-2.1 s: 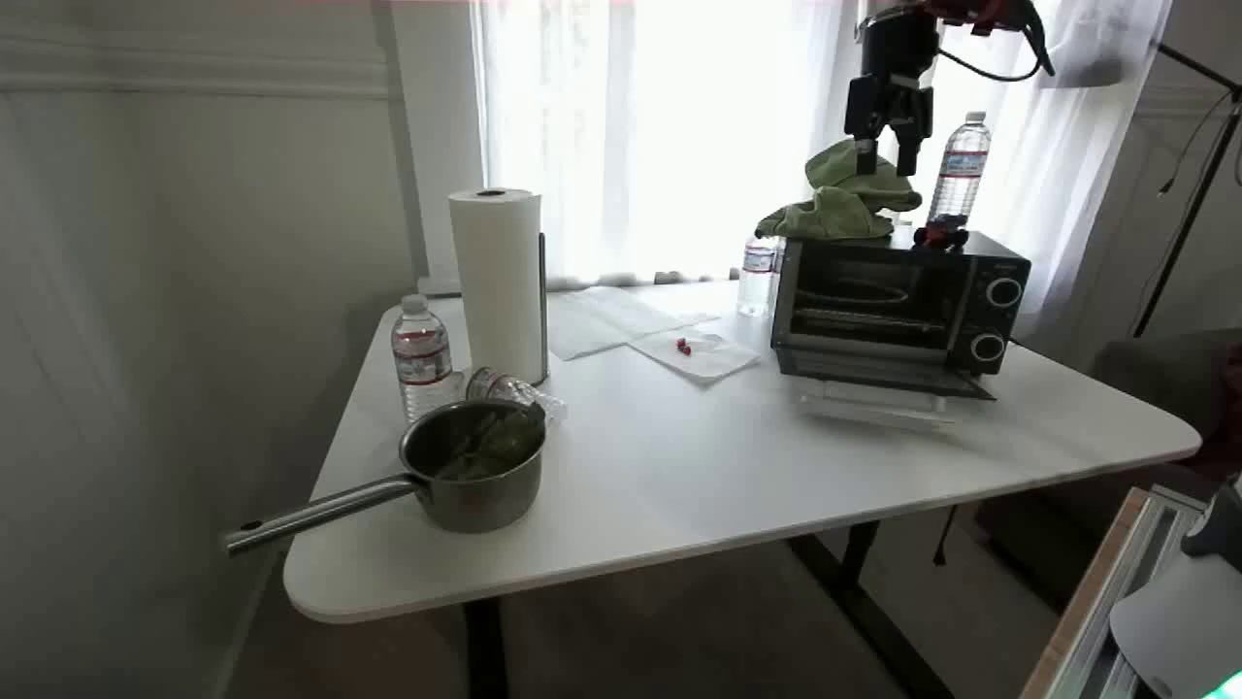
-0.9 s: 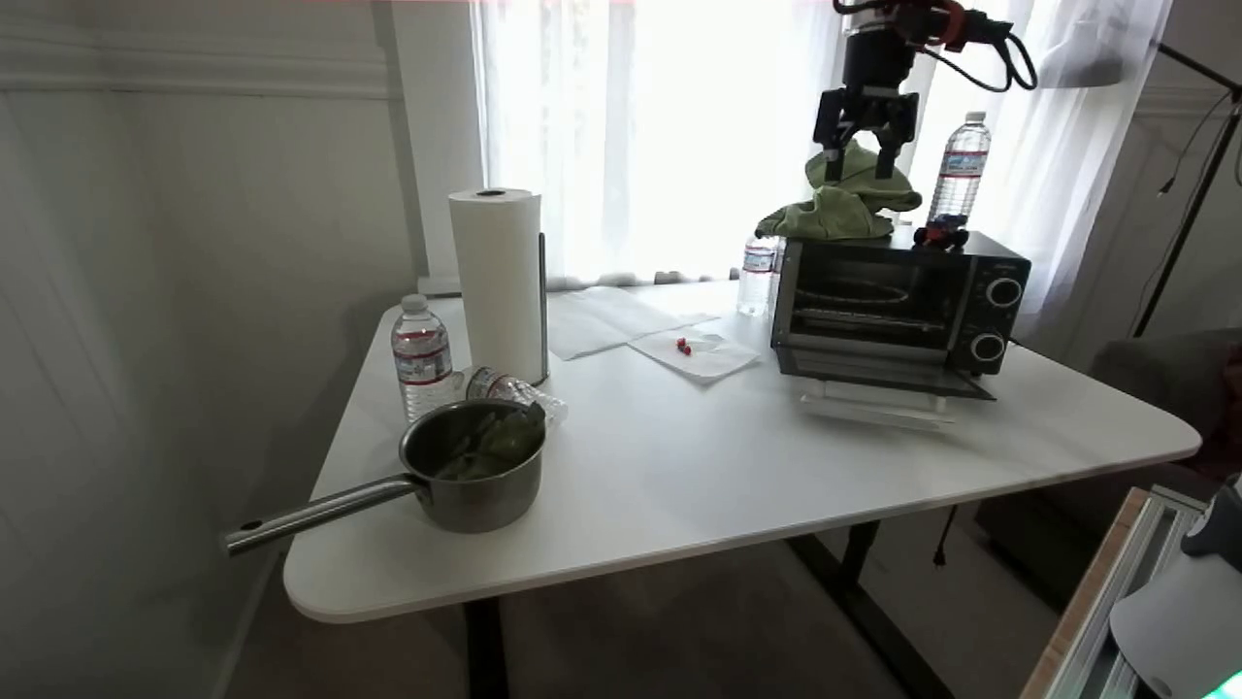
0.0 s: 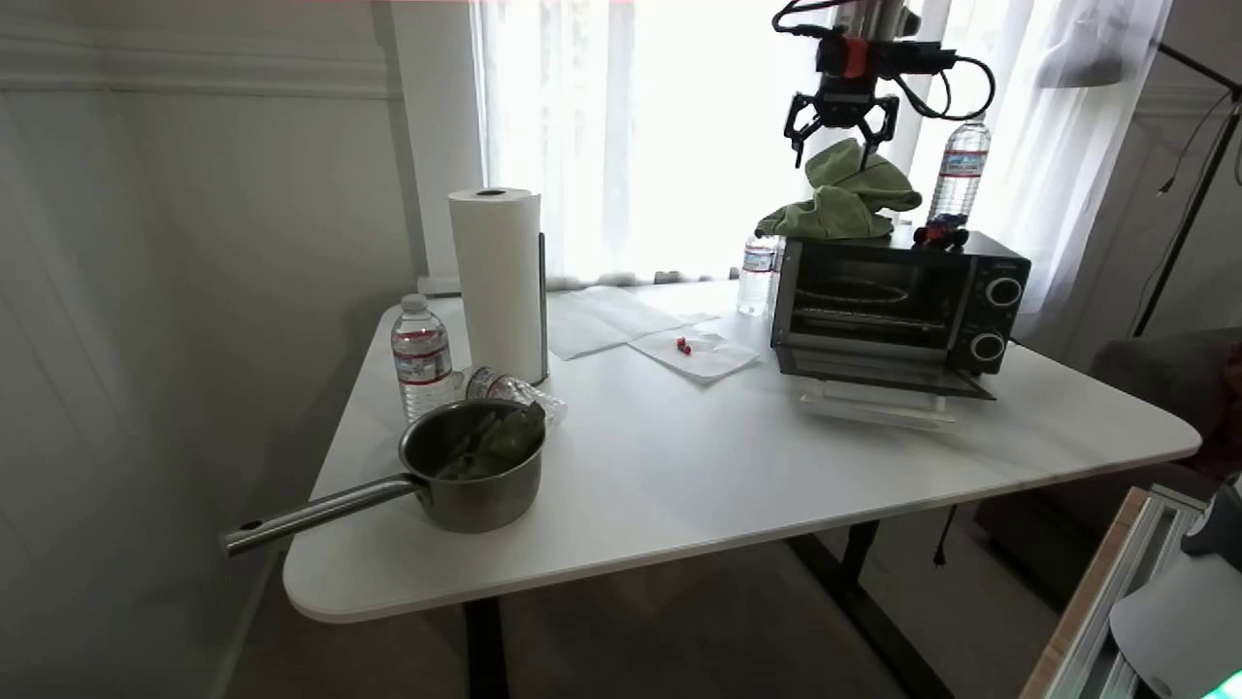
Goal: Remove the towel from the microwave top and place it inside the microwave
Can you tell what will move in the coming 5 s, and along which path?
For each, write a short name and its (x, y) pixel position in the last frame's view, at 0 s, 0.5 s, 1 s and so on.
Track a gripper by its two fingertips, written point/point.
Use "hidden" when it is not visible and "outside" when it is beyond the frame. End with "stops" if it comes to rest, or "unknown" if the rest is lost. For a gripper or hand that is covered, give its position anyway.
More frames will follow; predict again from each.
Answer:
green towel: (846, 198) (846, 198) (843, 203) (841, 209) (839, 201) (837, 191) (860, 201) (903, 228) (947, 255) (935, 287) (889, 315)
gripper: (859, 170)/(801, 167) (878, 166)/(823, 166) (866, 190)/(815, 189) (851, 210)/(820, 209) (841, 208)/(836, 208) (852, 171)/(847, 170) (855, 139)/(850, 139) (897, 126)/(891, 125) (976, 190)/(968, 190) (968, 235)/(961, 235) (913, 275)/(907, 274)

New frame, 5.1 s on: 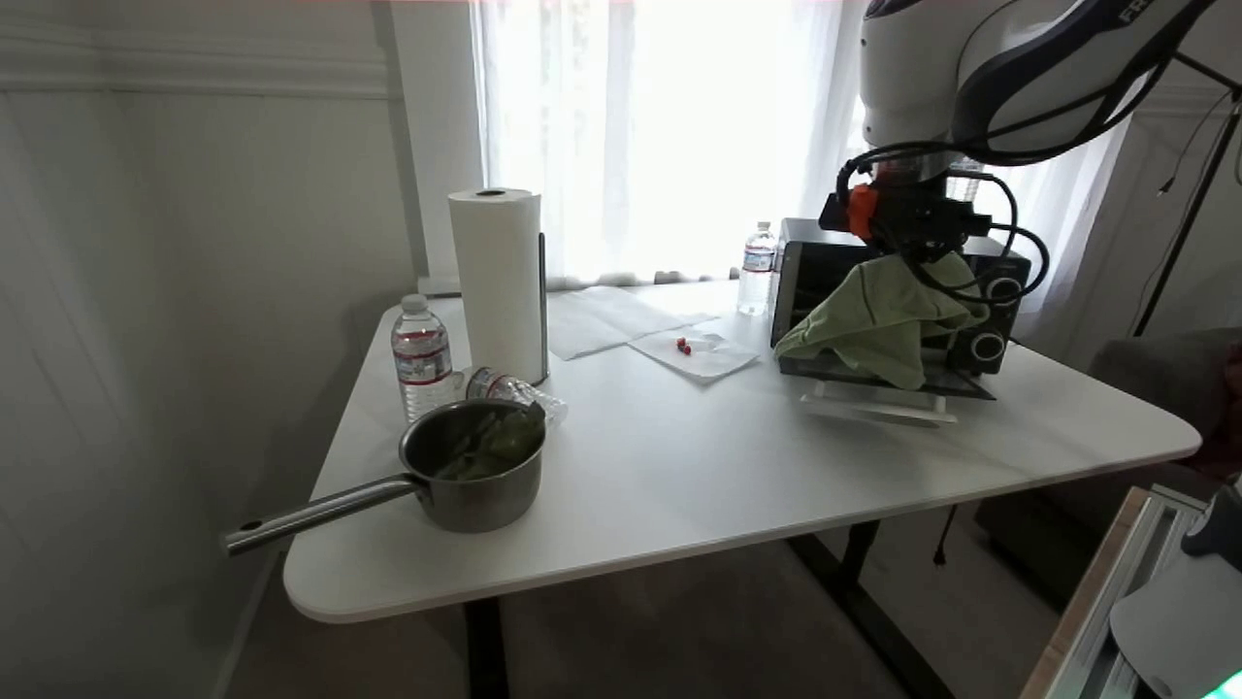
green towel: (883, 318) (867, 324) (858, 320) (849, 317) (848, 317) (851, 317) stops
gripper: (909, 277)/(903, 276) (885, 287)/(879, 286) (867, 296)/(862, 295) (850, 289)/(845, 288) (847, 290)/(842, 289) (839, 288)/(834, 287) (841, 290)/(836, 289) (844, 291)/(839, 291) (859, 294)/(833, 291) (871, 304)/(821, 299) (869, 306)/(817, 299)

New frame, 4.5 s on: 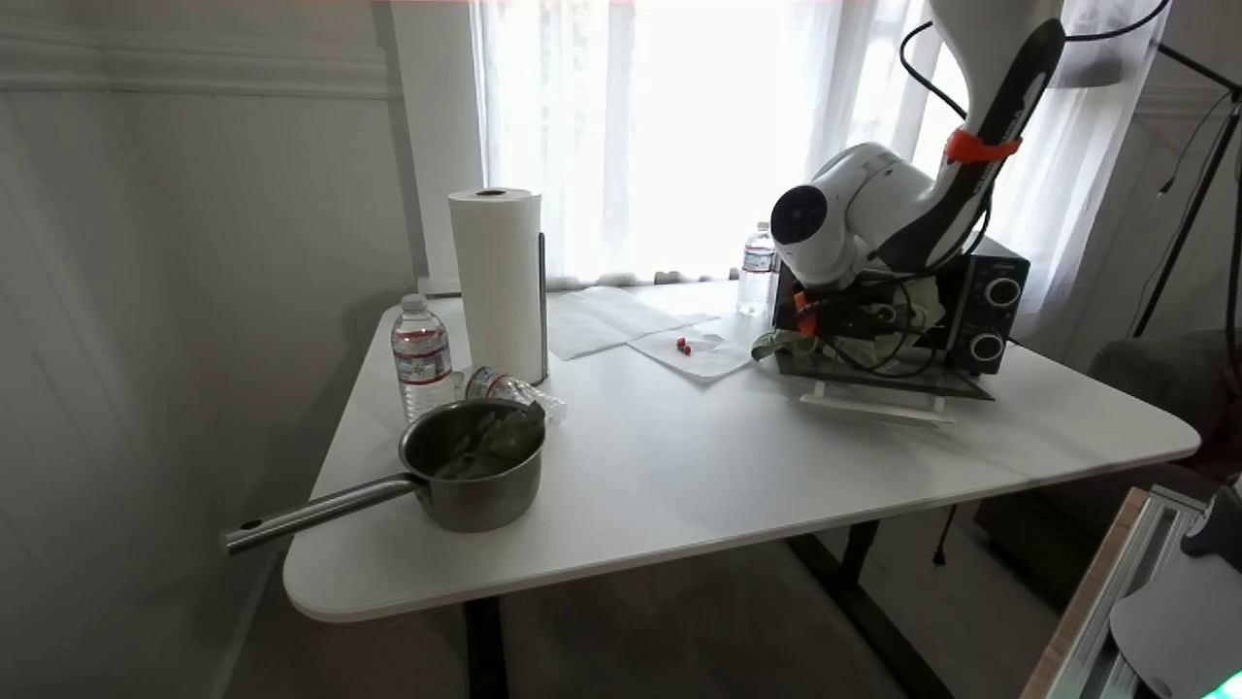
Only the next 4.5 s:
gripper: (870, 304)/(822, 299) (869, 306)/(817, 299) (858, 299)/(805, 289) (856, 285)/(802, 276) (890, 300)/(831, 299) (909, 284)/(848, 289) (885, 285)/(822, 290) (891, 290)/(822, 293) (930, 251)/(856, 256) (927, 258)/(854, 263)

